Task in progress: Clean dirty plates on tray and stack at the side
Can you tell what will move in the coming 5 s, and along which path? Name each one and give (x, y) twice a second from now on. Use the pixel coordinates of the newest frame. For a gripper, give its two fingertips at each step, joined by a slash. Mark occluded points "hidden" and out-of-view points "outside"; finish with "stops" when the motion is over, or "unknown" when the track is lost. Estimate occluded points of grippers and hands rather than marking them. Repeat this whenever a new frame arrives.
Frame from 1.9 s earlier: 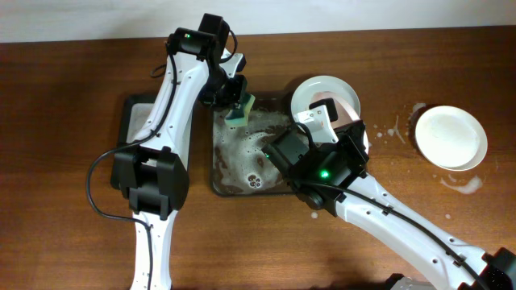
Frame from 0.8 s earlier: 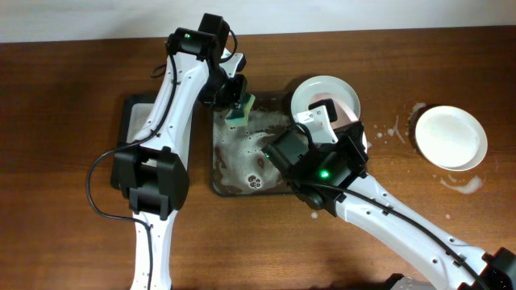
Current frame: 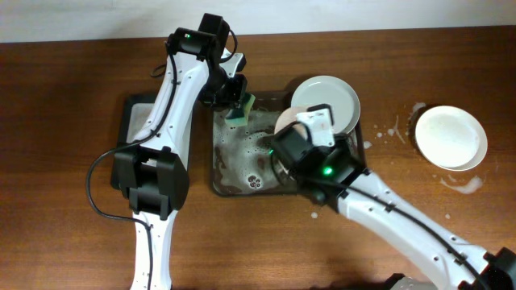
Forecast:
pink plate: (304, 142) (385, 112) (463, 123) (469, 130) (458, 134) (451, 136) stops
pale grey plate: (325, 108) (325, 108) (325, 108) (325, 108) (325, 108) (319, 115) (304, 134) (297, 143) (296, 143) (293, 137) (292, 129)
robot's right gripper: (337, 139)/(337, 139) (400, 126)/(400, 126) (513, 155)/(514, 155) (485, 159)/(488, 163) (431, 113)/(442, 123) (348, 130)/(354, 133) (331, 151)/(333, 152) (320, 122)/(337, 122) (321, 130)/(330, 129) (323, 135)/(325, 135) (318, 136)/(325, 139)

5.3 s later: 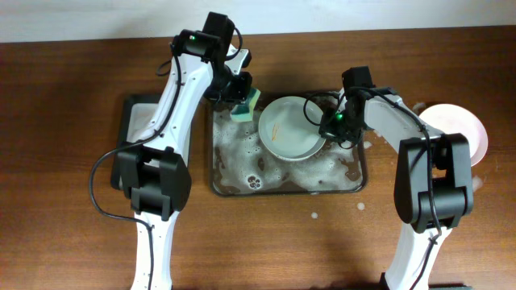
green and yellow sponge: (245, 105) (288, 110) (283, 110) (281, 127) (269, 125) (291, 125) (289, 121) (276, 128) stops
robot's left gripper: (245, 101)/(245, 101) (289, 108)/(289, 108) (285, 120)/(285, 120) (283, 131)/(283, 131) (268, 124)/(268, 124) (294, 124)/(294, 124) (273, 133)/(273, 133) (275, 115)/(275, 115) (293, 128)/(293, 128) (266, 122)/(266, 122) (286, 131)/(286, 131)

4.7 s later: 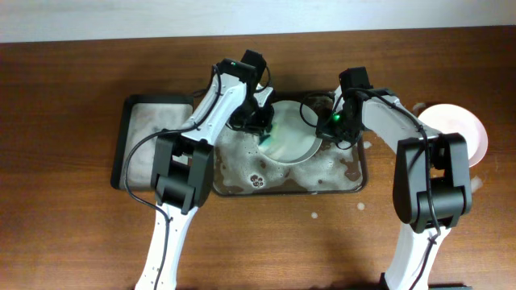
green and yellow sponge: (265, 134) (286, 119) (269, 112) (253, 104) (244, 100) (244, 98) stops
pale grey plate: (288, 132) (289, 129) (305, 126) (320, 123) (342, 121) (359, 101) (362, 90) (366, 87) (356, 101) (360, 113) (419, 120)
robot's left gripper: (264, 136)/(264, 136) (288, 120)/(288, 120) (261, 128)/(261, 128) (244, 95)/(244, 95) (243, 93)/(243, 93) stops
robot's right gripper: (320, 136)/(320, 136) (322, 136)/(322, 136) (321, 135)/(321, 135) (325, 143)/(325, 143) (373, 121)/(373, 121) (391, 111)/(391, 111) (389, 101)/(389, 101) (392, 97)/(392, 97) (378, 106)/(379, 106) (375, 120)/(376, 120) (487, 127)/(488, 127)

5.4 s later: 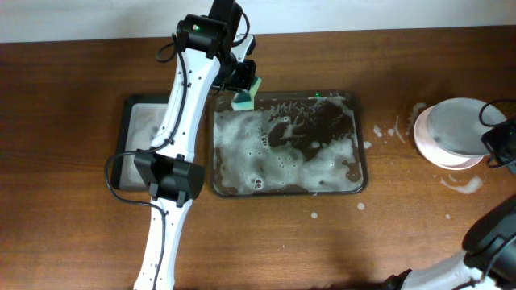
green and yellow sponge: (246, 94) (238, 100) (159, 121) (155, 141) (153, 149) stops
pale grey plate: (466, 126) (450, 135) stops
robot's left gripper: (246, 88)/(246, 88) (237, 93)/(237, 93) (157, 108)/(157, 108) (135, 138)/(174, 131) (109, 86)/(156, 74) (110, 86)/(157, 74) (111, 87)/(158, 74) (111, 87)/(158, 74) (111, 87)/(158, 74) (100, 107)/(148, 93) (126, 190)/(166, 182)
robot's right gripper: (497, 150)/(497, 150) (461, 130)/(471, 141) (401, 100)/(419, 108) (391, 104)/(410, 111) (419, 118)/(473, 121) (414, 124)/(470, 123) (358, 171)/(404, 161) (355, 179)/(397, 172) stops

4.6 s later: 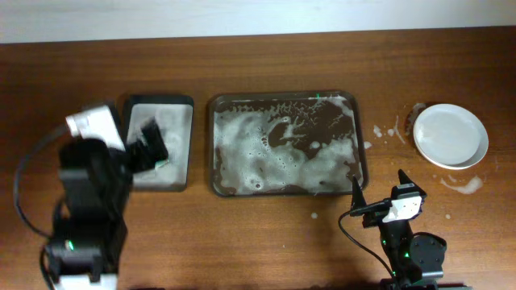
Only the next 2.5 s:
robot's left gripper: (106, 136)/(153, 123) (123, 189)/(166, 182) (115, 189)/(159, 182) stops

